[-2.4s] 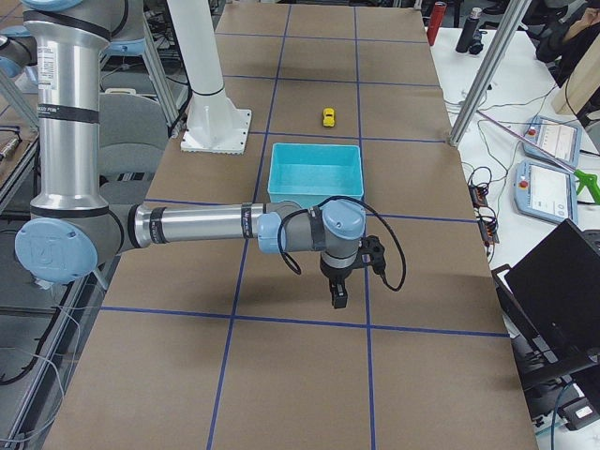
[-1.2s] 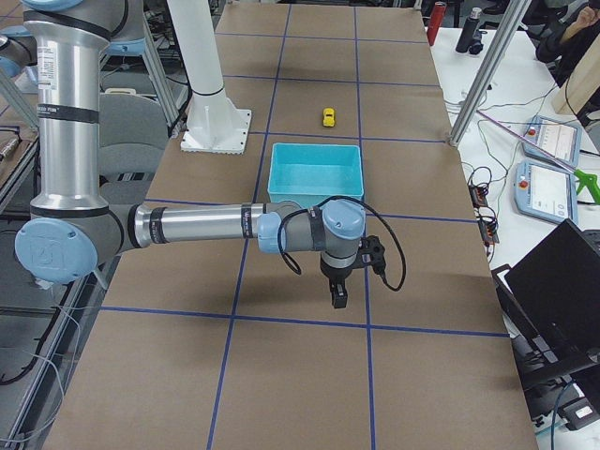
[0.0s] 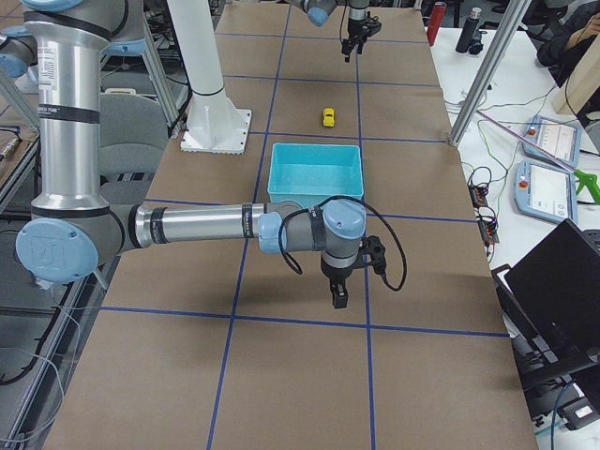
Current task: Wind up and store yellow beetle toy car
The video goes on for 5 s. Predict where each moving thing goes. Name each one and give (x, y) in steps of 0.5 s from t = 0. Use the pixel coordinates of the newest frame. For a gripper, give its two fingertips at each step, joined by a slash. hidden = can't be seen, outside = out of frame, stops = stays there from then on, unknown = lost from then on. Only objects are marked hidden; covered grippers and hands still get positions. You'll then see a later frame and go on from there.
yellow beetle toy car: (328, 117) (328, 117) (328, 117) (328, 117) (328, 117) (328, 117) (328, 117) (331, 113) (336, 106) (341, 98) (344, 84)
robot's left gripper: (362, 52)/(350, 59) (348, 83)/(331, 90) (349, 103)/(329, 106) (344, 113)/(324, 114) (338, 116)/(319, 116) (341, 116)/(321, 117) (341, 119)/(322, 119) (340, 121)/(323, 121) (339, 121)/(328, 121) (349, 104)/(338, 105) (353, 87)/(343, 87)

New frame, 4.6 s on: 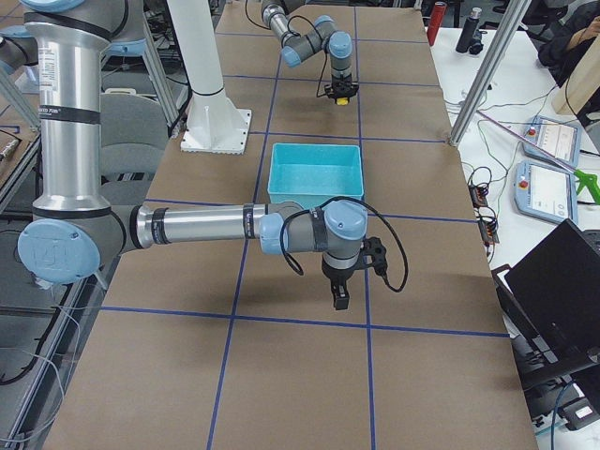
yellow beetle toy car: (342, 97) (345, 81) (343, 78) (342, 76) (341, 77) (341, 77) (340, 78) (340, 78) (339, 78) (337, 76) (337, 72)
robot's left gripper: (350, 101)/(339, 102) (353, 85)/(342, 85) (352, 81)/(342, 81) (349, 80)/(339, 81) (347, 82)/(337, 81) (347, 83)/(337, 83) (347, 83)/(337, 83) (346, 83)/(337, 83) (346, 83)/(336, 82) (344, 81)/(335, 80) (344, 76)/(334, 76)

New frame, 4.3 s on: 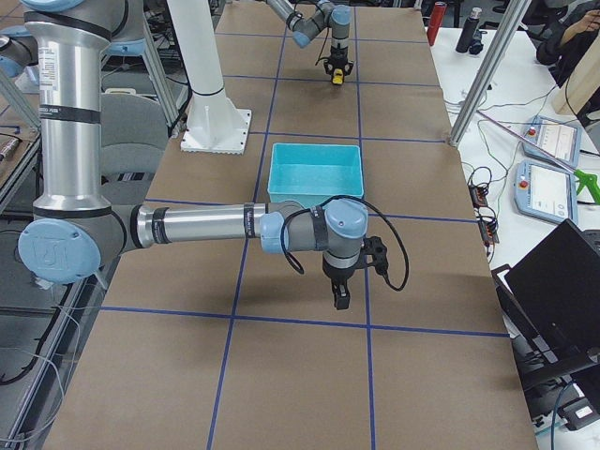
yellow beetle toy car: (337, 77) (337, 73) (337, 70) (336, 67) (336, 65) (336, 64) (336, 62) (337, 60) stops
robot's left gripper: (345, 82)/(335, 81) (344, 78)/(334, 77) (344, 74)/(334, 73) (343, 72)/(334, 72) (343, 71)/(334, 70) (342, 69)/(333, 68) (344, 66)/(335, 65) stops

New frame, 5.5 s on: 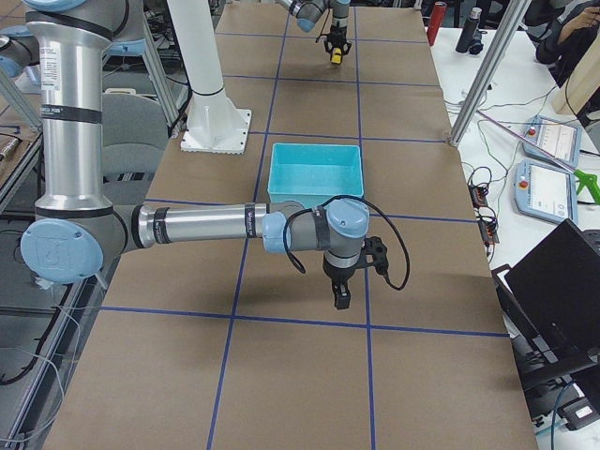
yellow beetle toy car: (337, 56) (320, 93) (304, 130) (297, 146) stops
robot's left gripper: (343, 61)/(334, 60) (347, 60)/(331, 58) (347, 60)/(331, 58) (347, 59)/(331, 57) (354, 46)/(338, 47) (356, 22)/(345, 30) outside/(349, 8) outside outside stops
robot's right gripper: (332, 274)/(338, 305) (332, 274)/(338, 305) (332, 274)/(338, 305) (331, 274)/(338, 305) (332, 270)/(339, 300) (352, 244)/(361, 272) (363, 192)/(376, 216) (335, 139)/(354, 155) (301, 108)/(324, 115) (286, 115)/(309, 117) (281, 132)/(303, 133)

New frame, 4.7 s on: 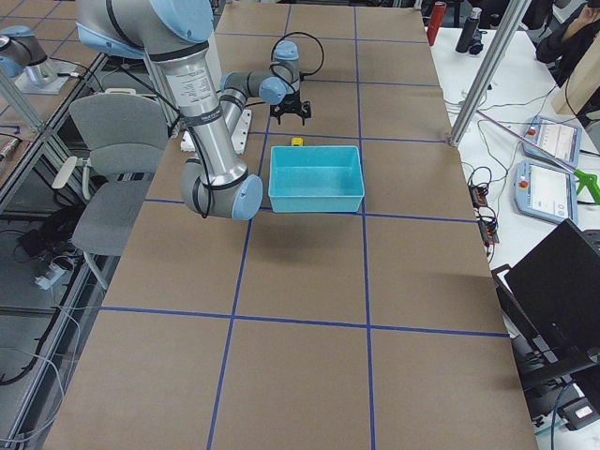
yellow beetle toy car: (297, 146) (297, 146) (297, 146) (297, 146) (297, 145) (296, 141) (298, 142) (306, 153) (314, 164) (318, 174) (315, 183)
robot's right gripper: (282, 124)/(304, 124) (282, 136)/(303, 136) (286, 141)/(307, 140) (287, 142)/(308, 142) (289, 145)/(309, 144) (292, 144)/(304, 143) (296, 122)/(307, 122) (320, 116)/(332, 115) (314, 149)/(326, 147) (314, 173)/(325, 172) (310, 179)/(321, 179)

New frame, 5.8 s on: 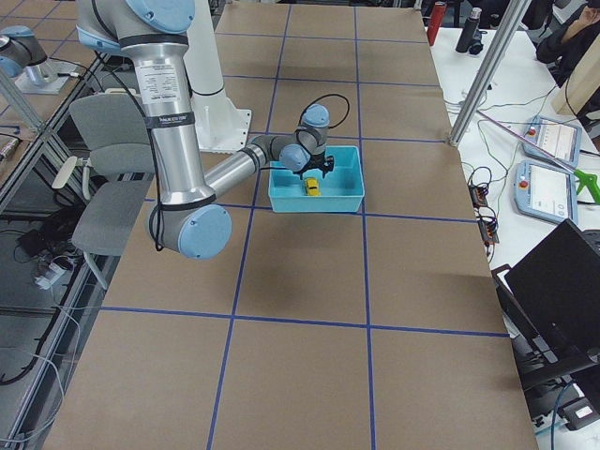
robot's right gripper: (303, 178)/(323, 176) (322, 158)/(346, 161) (362, 181)/(378, 200) (350, 261)/(353, 291) (343, 290)/(345, 322) (348, 283)/(348, 314) (347, 279)/(347, 310) (346, 281)/(345, 312) stops

